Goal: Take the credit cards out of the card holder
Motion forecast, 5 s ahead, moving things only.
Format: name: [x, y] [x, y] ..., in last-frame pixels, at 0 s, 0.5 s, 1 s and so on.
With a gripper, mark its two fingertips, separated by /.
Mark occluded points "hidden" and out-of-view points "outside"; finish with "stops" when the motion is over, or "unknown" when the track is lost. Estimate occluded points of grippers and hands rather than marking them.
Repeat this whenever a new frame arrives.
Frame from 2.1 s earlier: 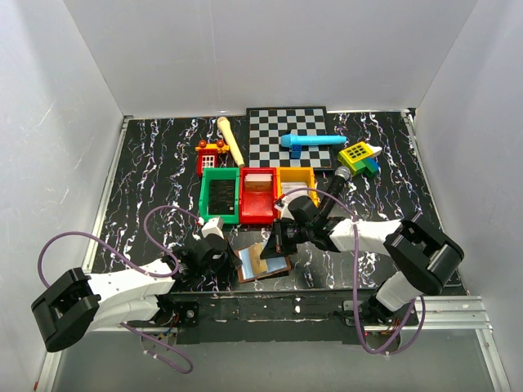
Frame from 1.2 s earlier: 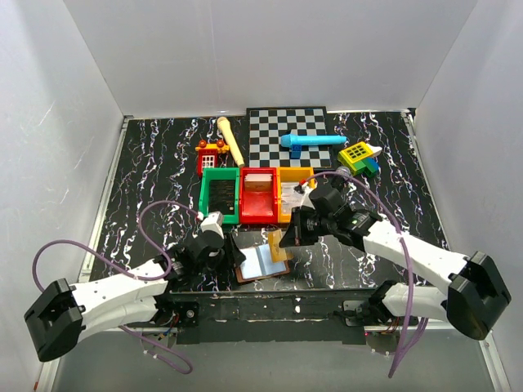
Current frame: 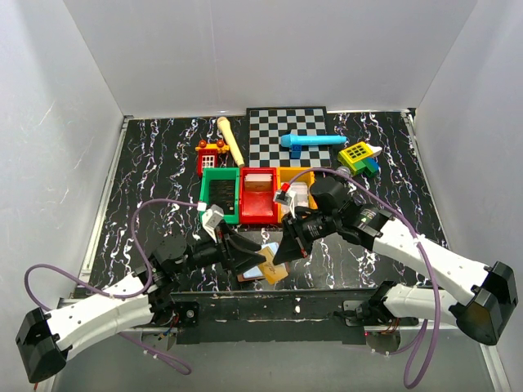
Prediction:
gold credit card: [272, 265] [268, 262] [266, 261] [266, 260] [266, 259] [265, 257] [263, 224] hidden hidden hidden hidden
robot's left gripper: [261, 247]/[266, 257] [263, 253]/[263, 254] [259, 250]/[260, 251] [260, 250]/[260, 251] [260, 249]/[260, 251] [259, 249]/[259, 250] [233, 226]/[242, 235] [206, 224]/[214, 226] [204, 229]/[212, 230] stops
robot's right gripper: [273, 261]/[273, 261] [272, 256]/[275, 252] [273, 249]/[276, 243] [271, 249]/[273, 245] [270, 252]/[271, 248] [270, 252]/[270, 252] [272, 232]/[272, 232] [267, 197]/[267, 197] [266, 186]/[266, 186] [261, 189]/[261, 189] [259, 191]/[259, 191]

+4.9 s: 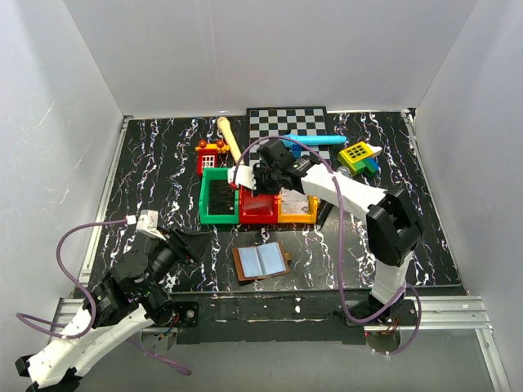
robot's left gripper: [201, 231]/[213, 231] [201, 231]/[214, 231] [203, 232]/[216, 232] [204, 233]/[217, 233] [204, 233]/[218, 233] [204, 233]/[218, 233] [204, 232]/[218, 233] [204, 232]/[219, 232] [205, 232]/[219, 233] [204, 232]/[220, 232] [217, 233]/[232, 234]
robot's right gripper: [259, 189]/[259, 189] [259, 194]/[259, 194] [257, 192]/[257, 192] [257, 194]/[257, 194] [258, 194]/[258, 194] [258, 192]/[258, 192] [257, 189]/[257, 188] [259, 186]/[260, 181] [259, 180]/[260, 175] [264, 156]/[266, 150] [283, 194]/[303, 184]

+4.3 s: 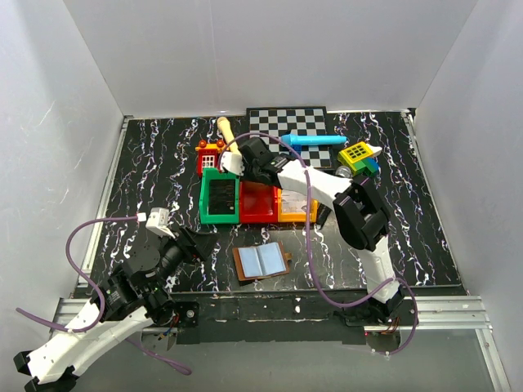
robot's left gripper: [205, 232]/[219, 233] [206, 231]/[222, 231] [229, 241]/[245, 242] [232, 240]/[247, 241] [233, 242]/[248, 242] [240, 246]/[254, 246] [250, 248]/[263, 249] [257, 255]/[271, 258] [259, 256]/[274, 260] [258, 256]/[274, 259] [253, 257]/[266, 260]
robot's right gripper: [260, 174]/[261, 168] [276, 154]/[298, 140] [295, 257]/[314, 250] [283, 253]/[299, 247] [291, 254]/[293, 253] [283, 246]/[283, 246] [286, 260]/[286, 260] stops

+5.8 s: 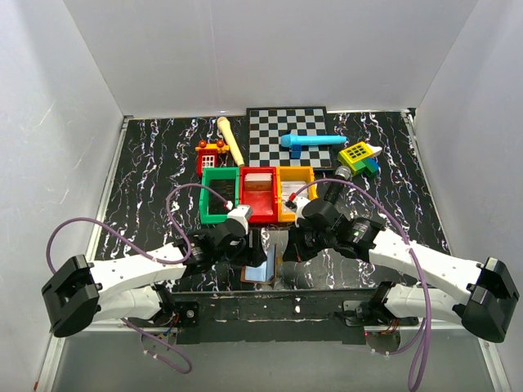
brown card holder: [260, 265] [260, 265] [260, 265] [260, 265] [260, 265] [260, 265] [261, 265] [265, 265] [266, 266] [271, 266] [273, 265]
robot's left gripper: [249, 254]/[266, 256] [253, 255]/[271, 258] [253, 256]/[271, 260] [255, 252]/[273, 256] [255, 254]/[273, 258] [253, 254]/[271, 258] [249, 247]/[268, 250] [251, 254]/[265, 257] [250, 254]/[262, 256] [250, 262]/[257, 263] [245, 262]/[254, 263]
robot's right gripper: [284, 258]/[284, 258] [284, 258]/[284, 258] [284, 258]/[284, 258] [284, 258]/[284, 258] [284, 258]/[284, 258] [284, 258]/[284, 258] [284, 258]/[284, 258] [297, 259]/[308, 255] [274, 254]/[276, 253] [278, 270]/[280, 270] [283, 268]/[286, 267]

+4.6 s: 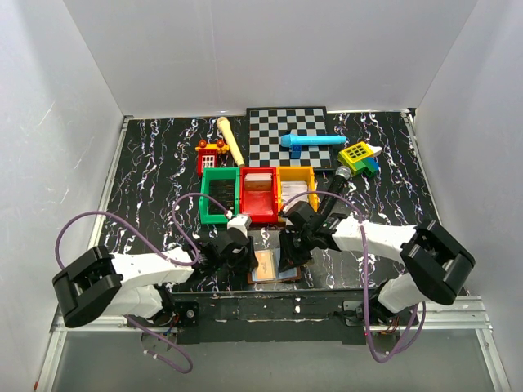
robot's right gripper: [279, 269]/[281, 269] [284, 261]/[289, 260] [267, 250]/[277, 249] [267, 259]/[276, 260] [267, 258]/[275, 259] [268, 259]/[275, 261] stops

